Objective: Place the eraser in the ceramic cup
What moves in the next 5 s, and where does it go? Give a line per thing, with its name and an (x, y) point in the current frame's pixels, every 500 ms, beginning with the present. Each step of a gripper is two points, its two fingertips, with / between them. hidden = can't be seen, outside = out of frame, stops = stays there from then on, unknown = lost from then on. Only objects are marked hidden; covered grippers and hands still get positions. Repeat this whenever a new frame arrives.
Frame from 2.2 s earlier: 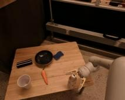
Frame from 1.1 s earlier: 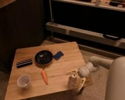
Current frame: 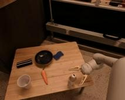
robot's right gripper: (78, 85)/(68, 71) (78, 83)/(69, 69) (78, 82)/(68, 69) (78, 82)/(68, 69) (80, 78)/(69, 63) (73, 70)/(62, 56) (61, 64)/(52, 54) (58, 63)/(51, 54) (60, 64)/(54, 54) (67, 69)/(63, 56) (68, 68)/(63, 56)

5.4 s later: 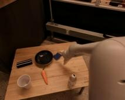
robot's right gripper: (61, 62)/(55, 51) (56, 55)/(48, 47) (56, 55)/(47, 47) (54, 53)/(45, 46) (51, 46)/(40, 39) (41, 44)/(27, 38) (26, 48)/(8, 44) (16, 52)/outside (16, 55)/outside (16, 54)/outside (20, 58)/(5, 57)

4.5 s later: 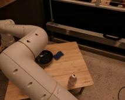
robot's right gripper: (16, 54)/outside (20, 58)/(5, 57) (24, 66)/(11, 63) (26, 66)/(15, 61) (26, 65)/(16, 60) (28, 66)/(19, 61) (35, 66)/(27, 60) (34, 64)/(26, 57) (31, 63)/(23, 57) (29, 63)/(24, 60) (28, 63)/(24, 60)

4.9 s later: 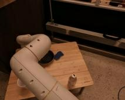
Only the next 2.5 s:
robot's right gripper: (28, 63)/(24, 60) (29, 64)/(21, 60) (28, 64)/(20, 60) (28, 64)/(20, 60) (26, 64)/(22, 62) (25, 63)/(22, 62)

